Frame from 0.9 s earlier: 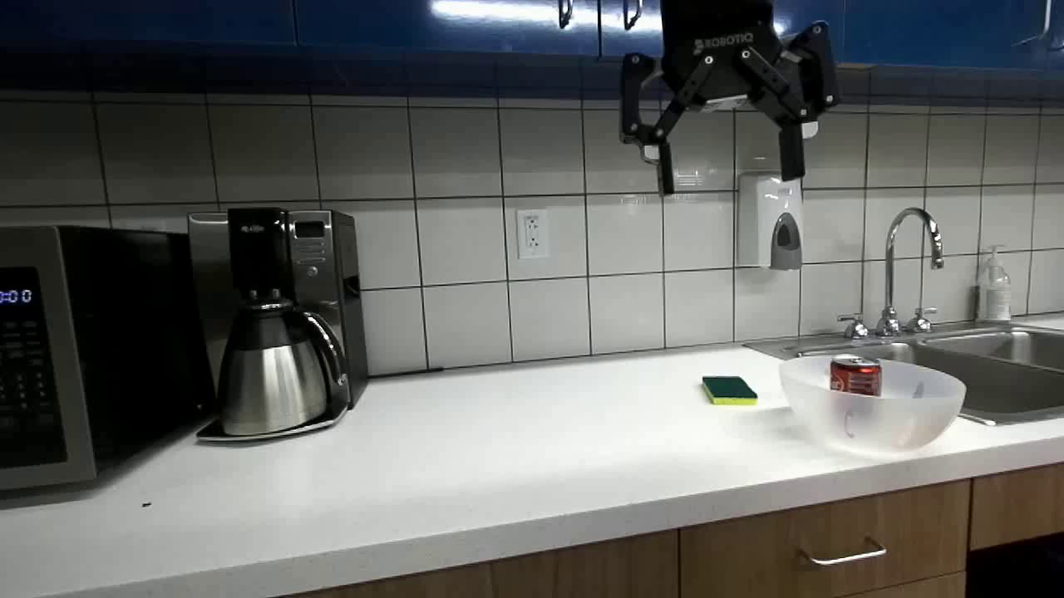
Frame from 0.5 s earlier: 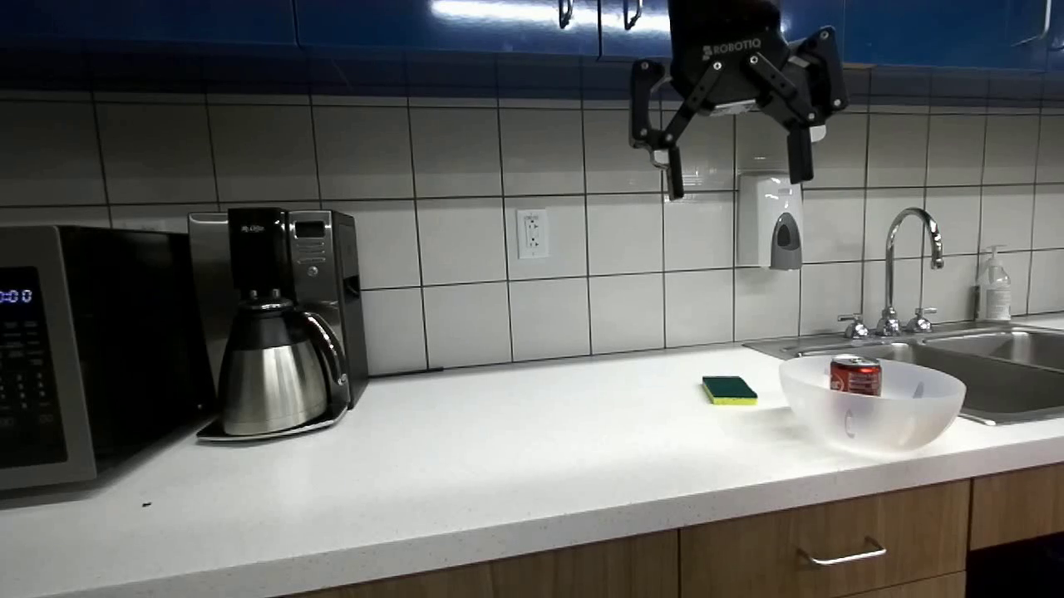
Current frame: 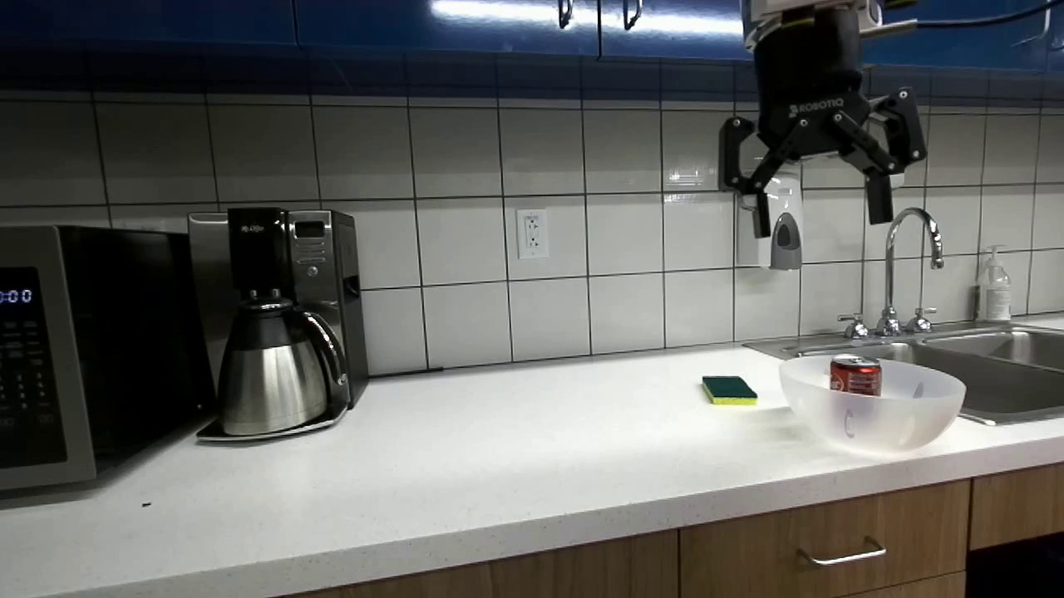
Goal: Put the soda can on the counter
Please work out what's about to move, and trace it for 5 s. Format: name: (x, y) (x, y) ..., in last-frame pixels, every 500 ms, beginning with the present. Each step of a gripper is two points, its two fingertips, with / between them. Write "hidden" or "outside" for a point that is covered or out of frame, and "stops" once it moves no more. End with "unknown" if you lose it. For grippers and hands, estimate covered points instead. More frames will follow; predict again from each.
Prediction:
red soda can: (854, 394) (854, 394) (854, 394) (854, 394) (854, 394) (854, 394) (854, 394) (854, 394) (854, 394) (833, 356) (780, 331)
gripper: (873, 223)/(768, 237) (908, 270)/(813, 279) (913, 311)/(828, 321) (897, 326)/(820, 335) (900, 337)/(827, 346) (903, 347)/(831, 356) (901, 367)/(830, 376) (897, 378)/(828, 386) (881, 383)/(834, 389) (860, 348)/(815, 353) (813, 310)/(770, 313)

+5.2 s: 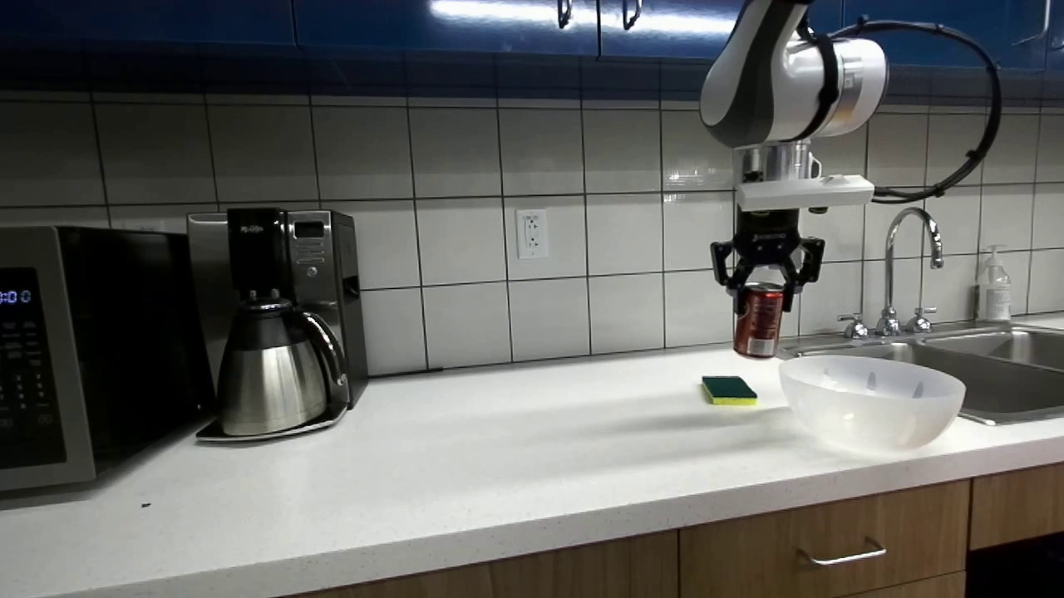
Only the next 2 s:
red soda can: (758, 321) (718, 346) (726, 382) (735, 401) (740, 407)
gripper: (785, 311)/(743, 313) (740, 333)/(698, 336) (753, 375)/(710, 378) (758, 387)/(715, 392) (769, 383)/(710, 392)

